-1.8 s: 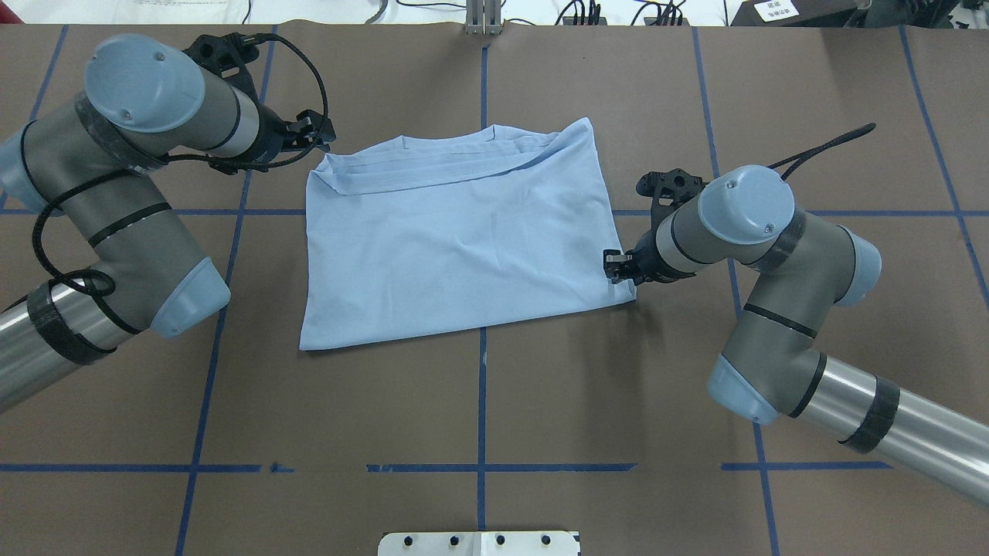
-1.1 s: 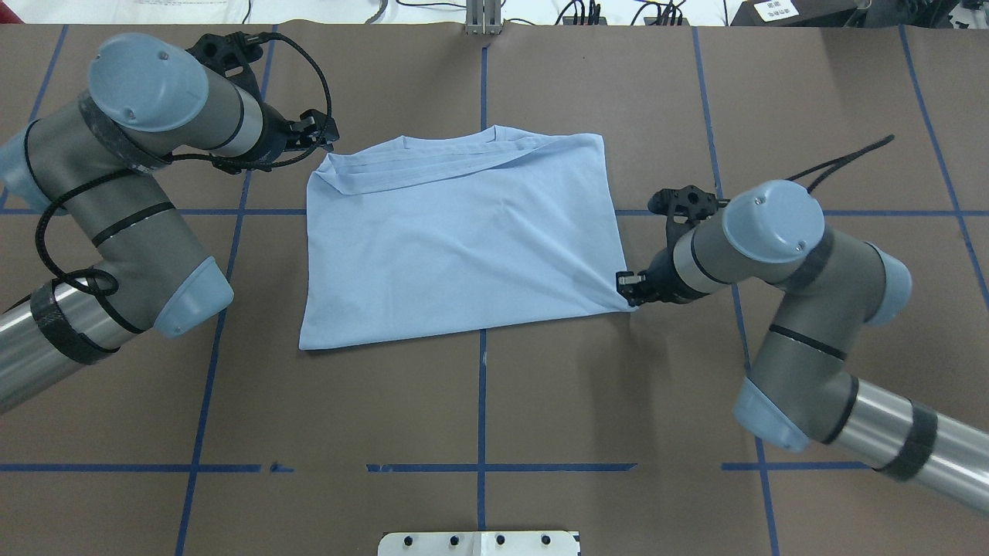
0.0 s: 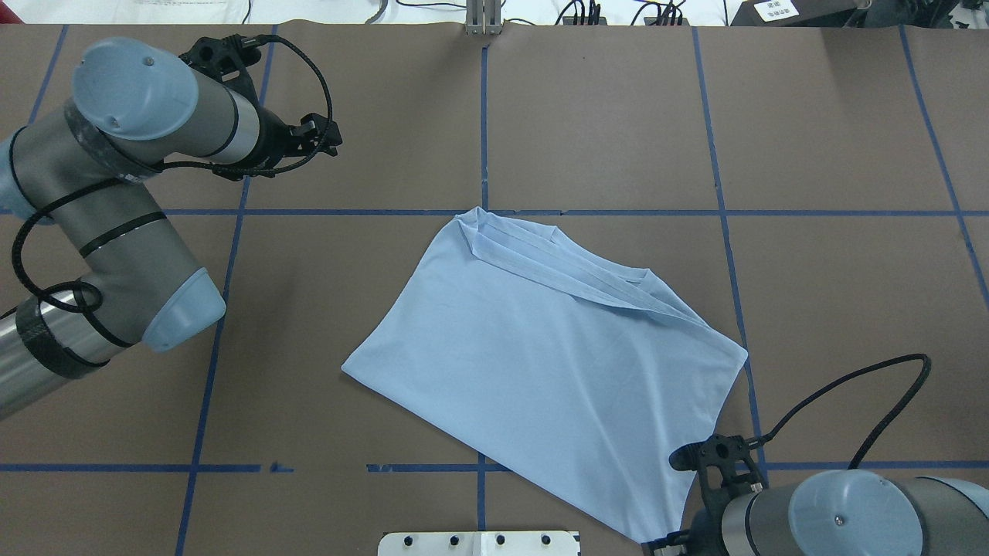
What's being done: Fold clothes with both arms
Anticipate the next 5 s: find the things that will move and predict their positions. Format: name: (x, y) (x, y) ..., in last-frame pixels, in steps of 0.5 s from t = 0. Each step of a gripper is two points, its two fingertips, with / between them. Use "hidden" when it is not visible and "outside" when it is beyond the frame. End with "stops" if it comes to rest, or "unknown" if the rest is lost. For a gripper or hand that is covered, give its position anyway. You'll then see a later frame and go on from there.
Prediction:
light blue shirt: (558, 366) (556, 369) (556, 369) (556, 369) (556, 369) (555, 365) (520, 325) (487, 291) (479, 273) stops
robot's left gripper: (275, 171)/(332, 152) (319, 288)/(371, 255) (335, 385)/(380, 349) (341, 389)/(377, 361) (359, 373)/(363, 370) (364, 343)/(365, 342) (350, 240)/(350, 240) (365, 152)/(365, 152) (385, 115)/(390, 113) (366, 94)/(404, 83) (333, 95)/(386, 79)
robot's right gripper: (651, 551)/(676, 545) (611, 417)/(670, 416) (605, 351)/(664, 355) (601, 346)/(659, 351) (601, 346)/(659, 351) (602, 346)/(660, 351) (604, 340)/(662, 346) (611, 325)/(669, 332) (614, 314)/(671, 322) (583, 276)/(639, 283) (556, 265)/(612, 258)

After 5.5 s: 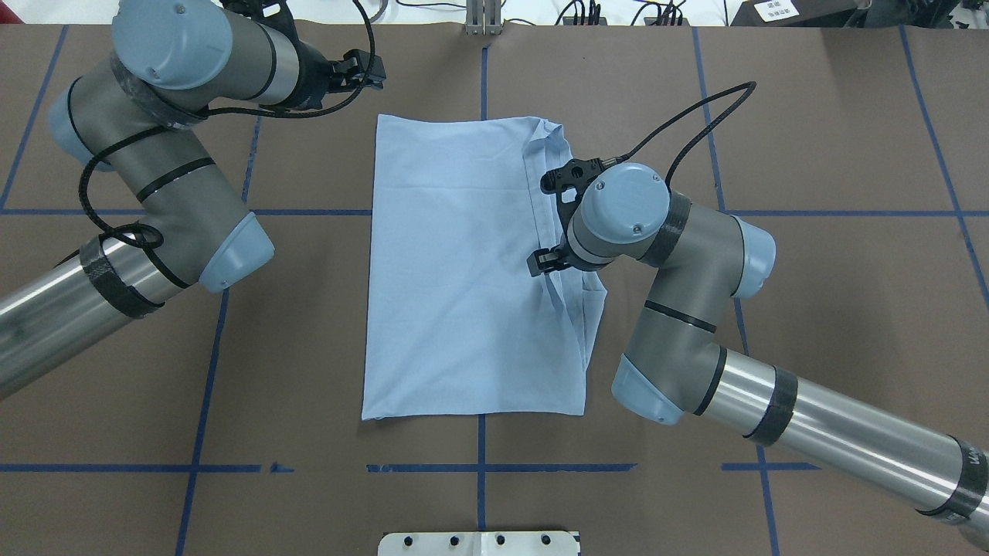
robot's right gripper: (546, 268)/(598, 253) (545, 272)/(595, 253) (551, 275)/(600, 255) (567, 262)/(615, 241) (581, 252)/(630, 231) (603, 228)/(652, 208) (578, 194)/(627, 174) (550, 182)/(599, 162) (548, 182)/(595, 163) (547, 186)/(594, 167) (559, 186)/(605, 167)

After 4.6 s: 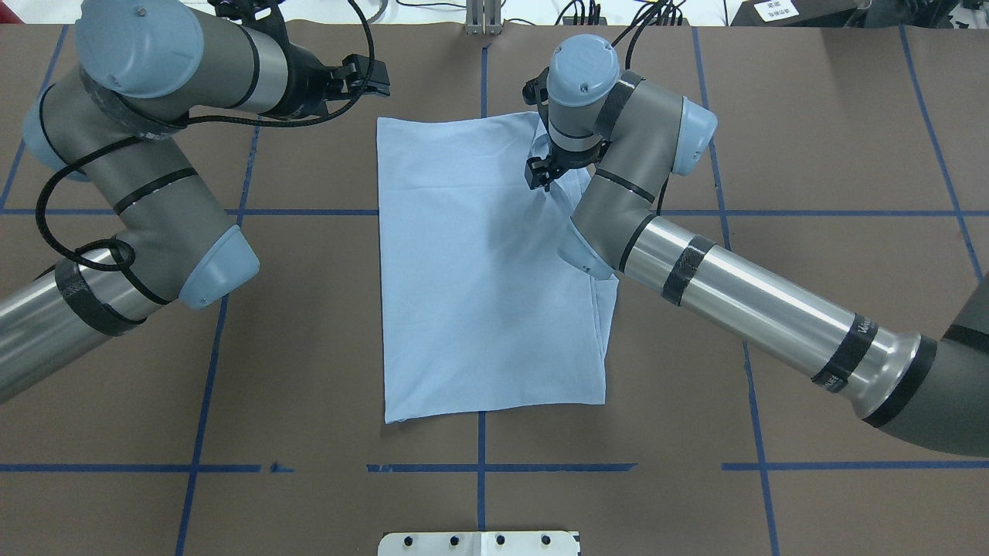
robot's left gripper: (329, 107)/(385, 89) (331, 107)/(387, 89) (332, 106)/(389, 88) (331, 138)/(386, 119) (340, 292)/(390, 261) (366, 421)/(413, 379) (374, 433)/(418, 394) (378, 429)/(416, 395) (386, 425)/(412, 401) (398, 412)/(404, 407) (403, 409)/(405, 408)
robot's right gripper: (548, 187)/(595, 167) (561, 184)/(608, 165) (600, 152)/(648, 134) (579, 131)/(629, 114) (612, 179)/(666, 164) (646, 227)/(704, 221) (636, 235)/(694, 233) (633, 237)/(692, 234) (634, 238)/(692, 235) (635, 238)/(693, 235) (620, 253)/(679, 256)

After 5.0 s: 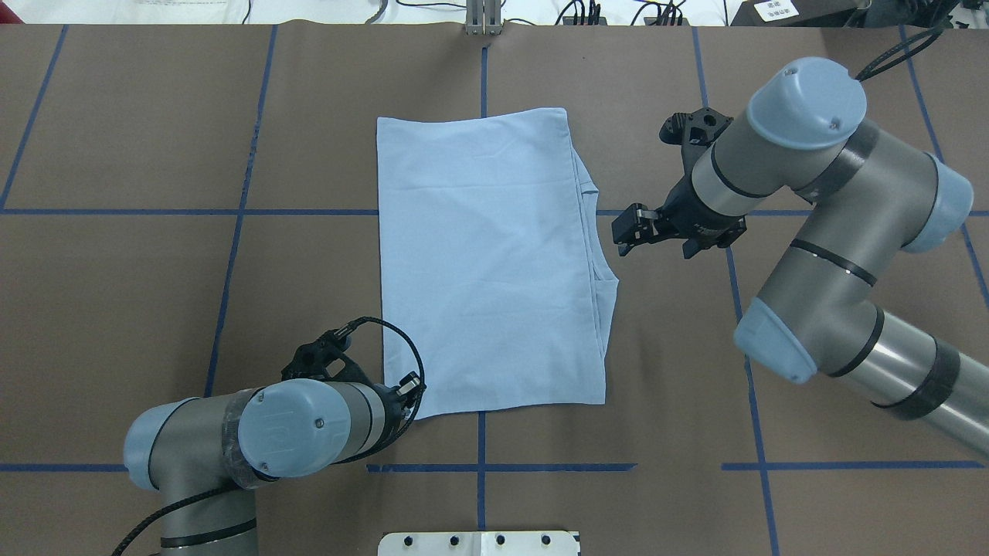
robot's right gripper: (622, 251)/(681, 253) (569, 325)/(630, 341) (562, 380)/(620, 398) (569, 381)/(625, 399) (563, 377)/(619, 395) (555, 375)/(610, 393) (550, 371)/(606, 390) (551, 367)/(605, 385) (553, 367)/(602, 383) (562, 368)/(592, 378) (570, 368)/(573, 370)

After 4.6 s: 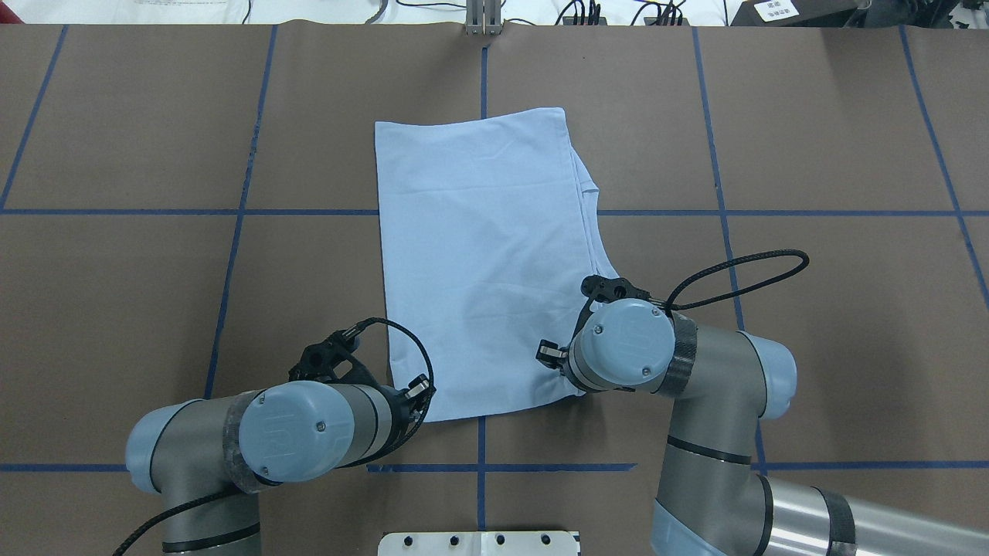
light blue shirt: (488, 267) (486, 283) (483, 300) (481, 316) (477, 337) (479, 309) (481, 286) (481, 274) (482, 261) stops
robot's left gripper: (413, 412)/(415, 411) (412, 412)/(414, 411) (410, 412)/(412, 411) (410, 459)/(411, 457) (399, 499)/(401, 498) (385, 405)/(387, 404) (383, 316)/(385, 314) (378, 260)/(380, 259) (373, 196)/(382, 190) (326, 170)/(376, 144) (223, 126)/(281, 111)
robot's right gripper: (564, 368)/(590, 377) (570, 368)/(573, 369) (569, 367)/(573, 368) (567, 396)/(571, 397) (566, 428)/(570, 429) (558, 341)/(562, 343) (534, 266)/(538, 268) (533, 223)/(536, 225) (519, 170)/(532, 178) (519, 120)/(564, 149) (575, 98)/(628, 118)

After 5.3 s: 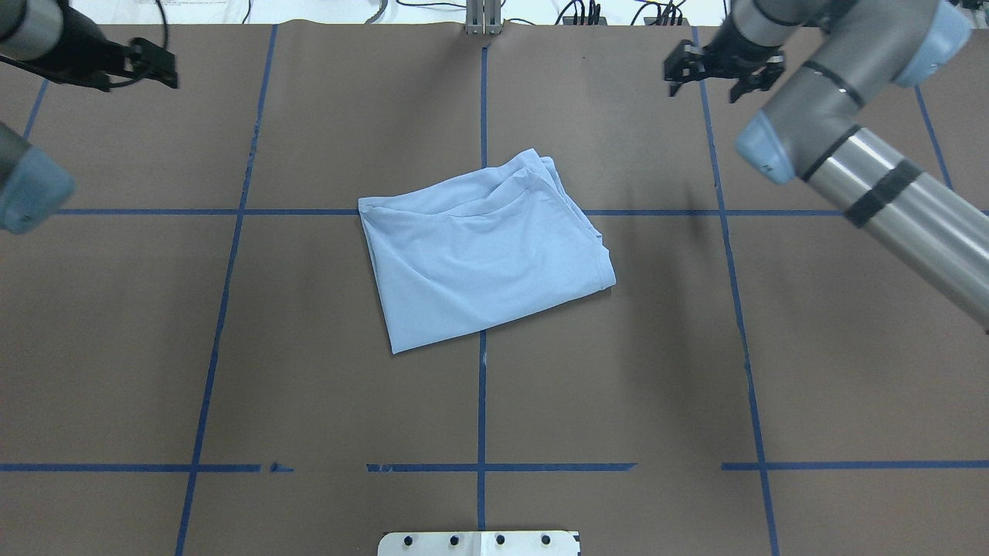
robot's left gripper: (113, 86)/(176, 84) outside outside outside outside outside outside stops
robot's right gripper: (669, 93)/(723, 100) (891, 110)/(942, 100) outside outside outside outside outside outside outside outside outside

